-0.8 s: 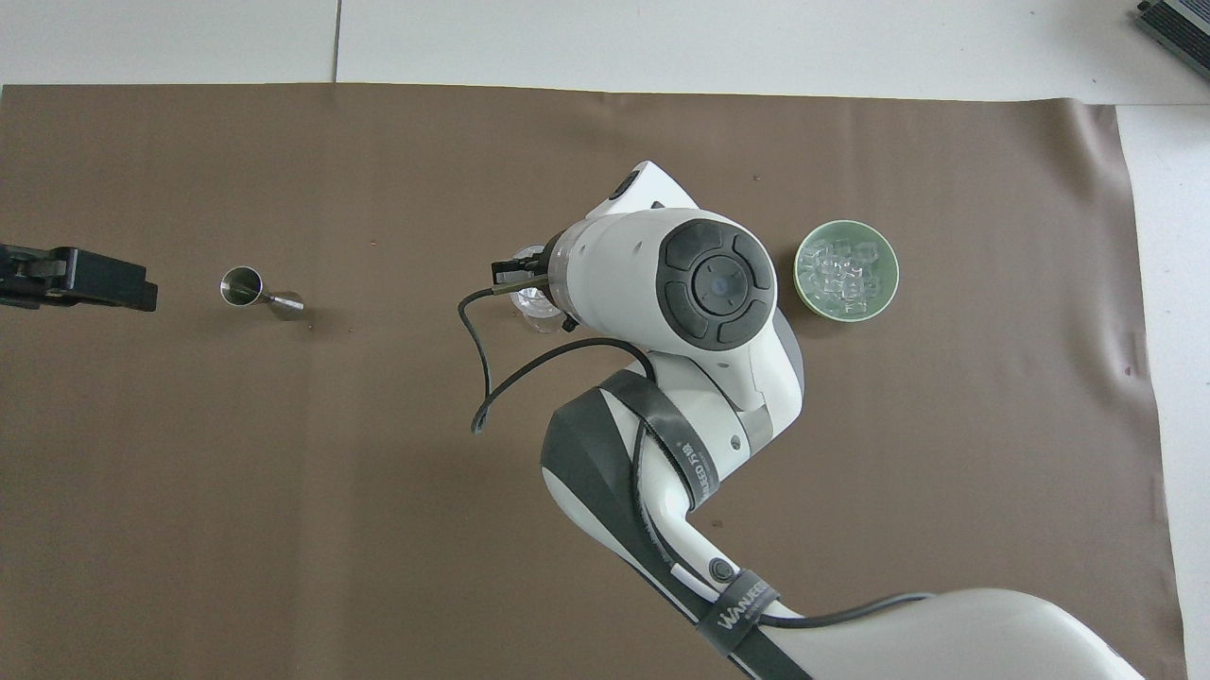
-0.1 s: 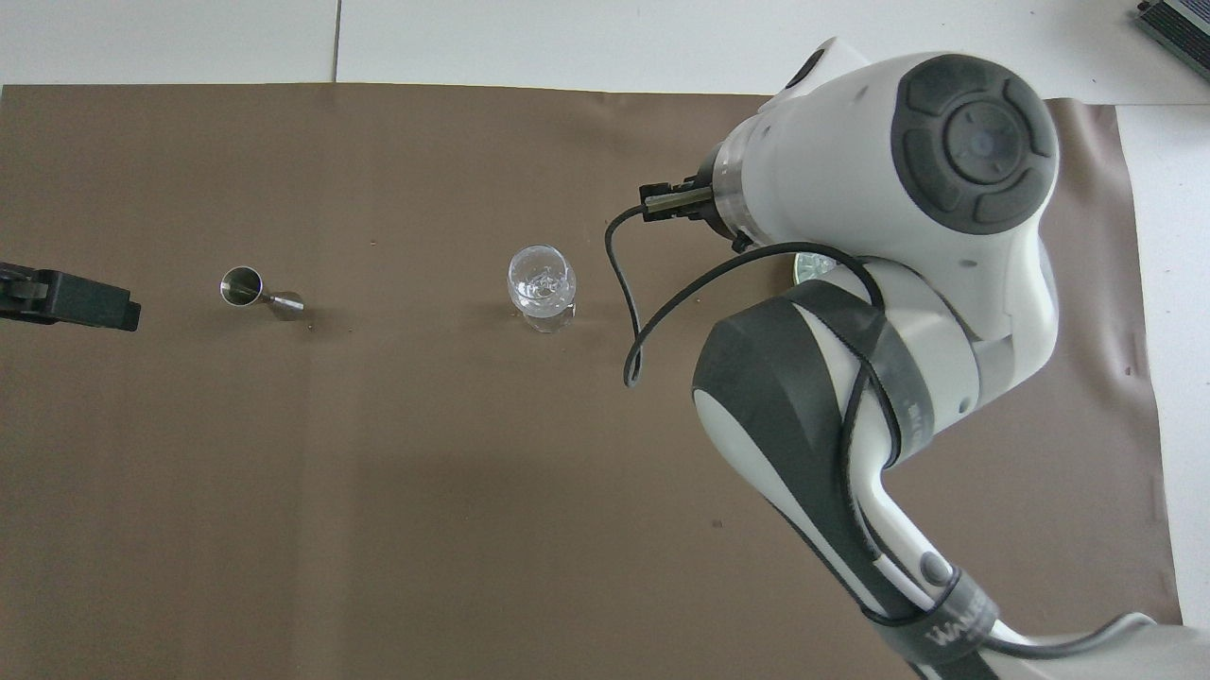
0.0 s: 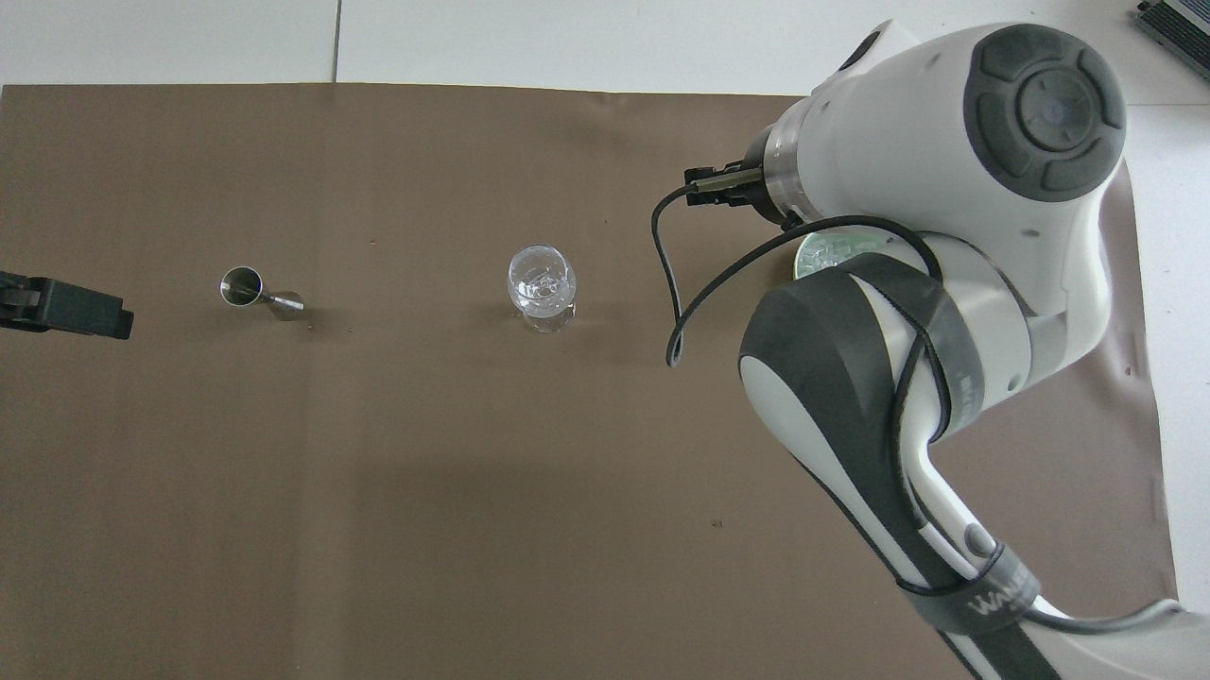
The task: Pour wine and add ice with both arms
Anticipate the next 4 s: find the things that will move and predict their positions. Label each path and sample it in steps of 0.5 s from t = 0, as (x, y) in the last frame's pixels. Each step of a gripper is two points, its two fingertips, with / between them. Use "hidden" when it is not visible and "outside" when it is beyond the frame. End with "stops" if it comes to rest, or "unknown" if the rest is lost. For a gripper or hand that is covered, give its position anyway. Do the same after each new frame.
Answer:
robot's right gripper: (746, 186)/(709, 190) (865, 210)/(779, 216) (1060, 239)/(960, 236) (1111, 242)/(1009, 243) (1125, 241)/(1020, 247) (1133, 243)/(1029, 246) (1133, 255)/(1033, 253) (1140, 289)/(1039, 287) (1140, 290)/(1040, 288)

